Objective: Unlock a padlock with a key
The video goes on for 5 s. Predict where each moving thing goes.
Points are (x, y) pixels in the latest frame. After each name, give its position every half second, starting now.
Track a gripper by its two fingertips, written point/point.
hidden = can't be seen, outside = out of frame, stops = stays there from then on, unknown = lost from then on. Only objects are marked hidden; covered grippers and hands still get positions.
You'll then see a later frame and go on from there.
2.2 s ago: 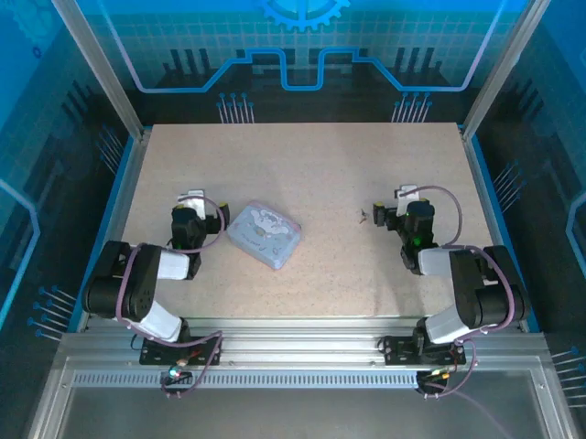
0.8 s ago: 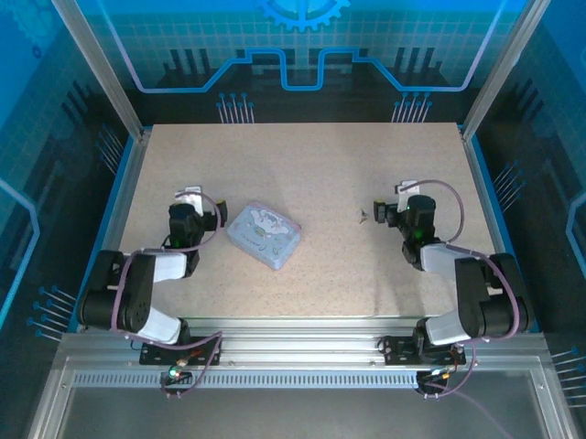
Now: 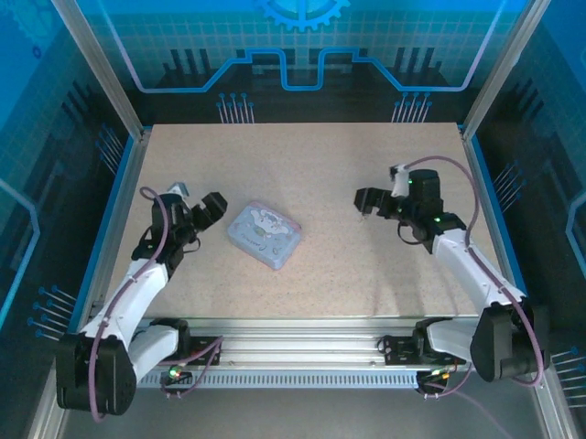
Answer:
light blue cartoon tin box: (265, 235) (265, 235) (277, 227) (287, 222) (289, 223) (292, 223) (298, 224) (304, 224) (307, 221) (309, 215) (310, 212)
small blue padlock: hidden hidden hidden hidden hidden (314, 234) (312, 239) (311, 245) (310, 245) (310, 239) (310, 236)
robot's left gripper: (192, 211)/(215, 195) (222, 235)/(242, 219) (240, 218)/(259, 204) (267, 200)/(285, 188) (251, 207)/(273, 195) (254, 235)/(276, 223) (266, 236)/(286, 222) (265, 219)/(285, 204) (275, 203)/(294, 190) (273, 201)/(293, 187) (258, 206)/(279, 193)
robot's right gripper: (361, 190)/(385, 196) (305, 214)/(327, 214) (293, 219)/(313, 218) (290, 240)/(311, 237) (307, 224)/(331, 221) (306, 187)/(329, 188) (297, 188)/(316, 188) (317, 218)/(335, 217) (323, 217)/(341, 218) (323, 212)/(343, 214) (352, 203)/(372, 207)

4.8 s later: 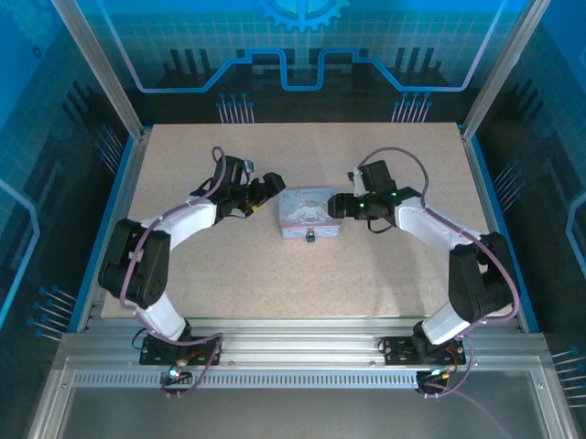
small metal keys on a ring: (363, 216) (363, 216) (363, 216) (363, 216) (363, 219) hidden (328, 202) (307, 216) (304, 215) (305, 211) (300, 207)
robot's left gripper: (259, 196)/(280, 182) (261, 231)/(284, 222) (258, 240)/(282, 230) (257, 243)/(280, 233) (257, 243)/(280, 233) (262, 213)/(281, 203) (280, 193)/(290, 189) (295, 198)/(301, 197) (302, 200)/(303, 200) (301, 197)/(301, 197) (297, 191)/(297, 191)
robot's right gripper: (334, 203)/(356, 206) (366, 210)/(381, 213) (364, 209)/(375, 212) (367, 211)/(373, 212) (370, 215)/(370, 215) (353, 187)/(353, 187) (315, 212)/(315, 212) (305, 218)/(306, 218) (304, 215)/(304, 215) (307, 211)/(312, 207) (303, 206)/(311, 205)

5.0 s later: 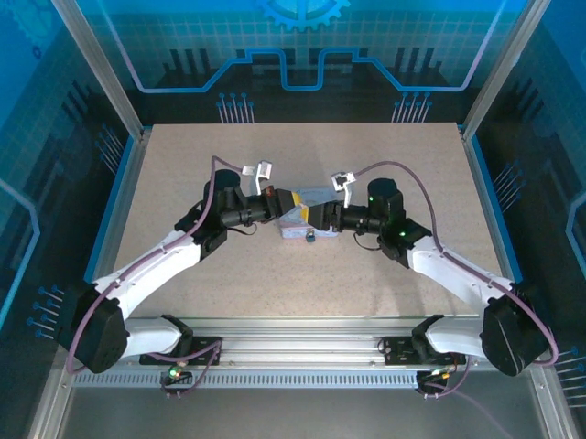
small metal keys on a ring: (300, 207) (300, 204) (300, 203) (299, 202) (297, 200) (297, 201) (297, 201) (303, 199) (328, 196) hidden hidden
robot's left gripper: (297, 191)/(297, 191) (297, 191)/(297, 191) (295, 190)/(296, 189) (291, 186)/(291, 186) (290, 185)/(290, 185) (289, 184)/(289, 184) (288, 186)/(288, 186) (283, 188)/(288, 184) (264, 212)/(283, 203) (264, 219)/(286, 209) (271, 209)/(292, 200)
robot's right gripper: (303, 206)/(311, 205) (305, 198)/(312, 199) (305, 197)/(309, 197) (308, 192)/(311, 194) (302, 195)/(304, 196) (303, 194)/(303, 194) (304, 196)/(304, 196) (307, 197)/(307, 197) (343, 188)/(343, 188) (364, 202)/(364, 202) (348, 217)/(348, 217)

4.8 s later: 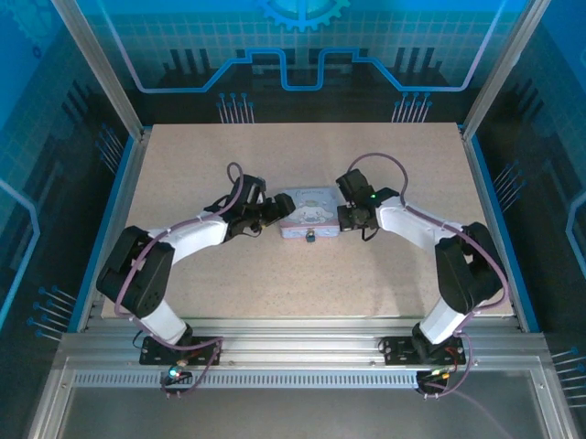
robot's left gripper: (267, 211)/(288, 201) (268, 205)/(290, 195) (268, 231)/(293, 226) (287, 236)/(314, 239) (300, 228)/(327, 232) (307, 226)/(329, 230) (315, 225)/(328, 228) (318, 227)/(329, 228) (316, 227)/(320, 227) (313, 228)/(315, 228) (313, 229)/(315, 229)
robot's right gripper: (353, 215)/(354, 215) (343, 218)/(344, 218) (357, 190)/(358, 190) (351, 185)/(352, 185) (348, 186)/(348, 186) (345, 185)/(346, 185) (345, 184)/(346, 184) (344, 185)/(344, 185) (345, 187)/(345, 187) (354, 192)/(354, 192) (365, 206)/(365, 207)

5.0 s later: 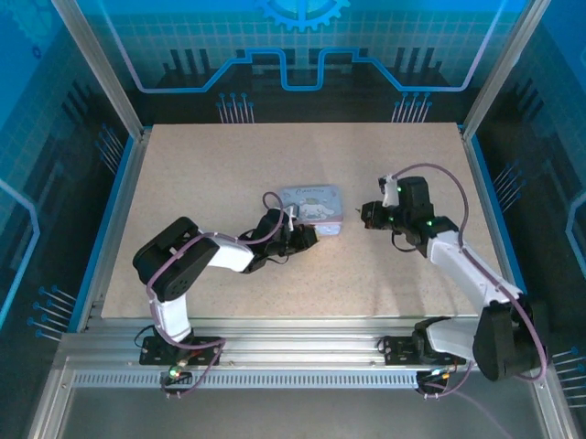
light blue cartoon tin box: (309, 211) (310, 207) (311, 205) (311, 203) (311, 203) (310, 202) stops
small metal keys on a ring: (358, 210) (350, 225) (346, 232) (335, 235) (332, 232) (328, 228) stops
robot's left gripper: (313, 230)/(315, 229) (317, 222)/(319, 221) (318, 218)/(320, 217) (319, 215)/(320, 213) (319, 212)/(320, 211) stops
robot's right gripper: (365, 206)/(365, 206) (357, 221)/(357, 221) (351, 227)/(351, 227) (341, 230)/(341, 230) (337, 228)/(337, 228) (334, 224)/(335, 224) stops

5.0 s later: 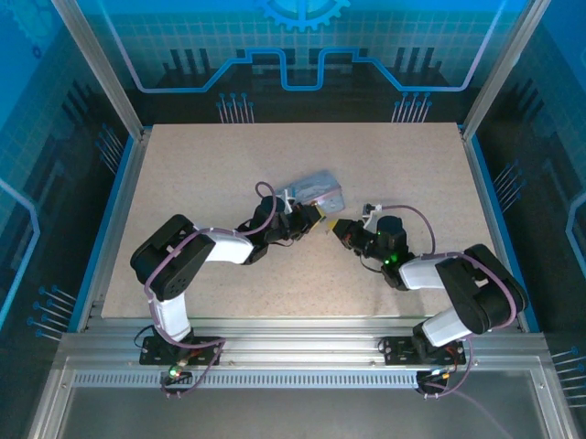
small metal keys on a ring: (327, 225) (323, 221) (320, 217) (316, 212) (316, 213) (315, 217) (320, 228) (318, 236) (316, 238) hidden hidden
robot's left gripper: (319, 208)/(320, 207) (317, 207)/(318, 205) (313, 204)/(314, 203) (312, 203)/(313, 201) (311, 203)/(312, 202) (310, 206)/(312, 205) (316, 218)/(317, 217) (313, 225)/(315, 224) stops
robot's right gripper: (333, 220)/(333, 220) (330, 219)/(330, 219) (326, 216)/(326, 216) (321, 210)/(321, 211) (321, 211)/(321, 211) (320, 214)/(320, 215) (328, 222)/(331, 227) (329, 239)/(338, 242) (320, 238)/(332, 238) (316, 233)/(327, 231) (316, 234)/(325, 232)

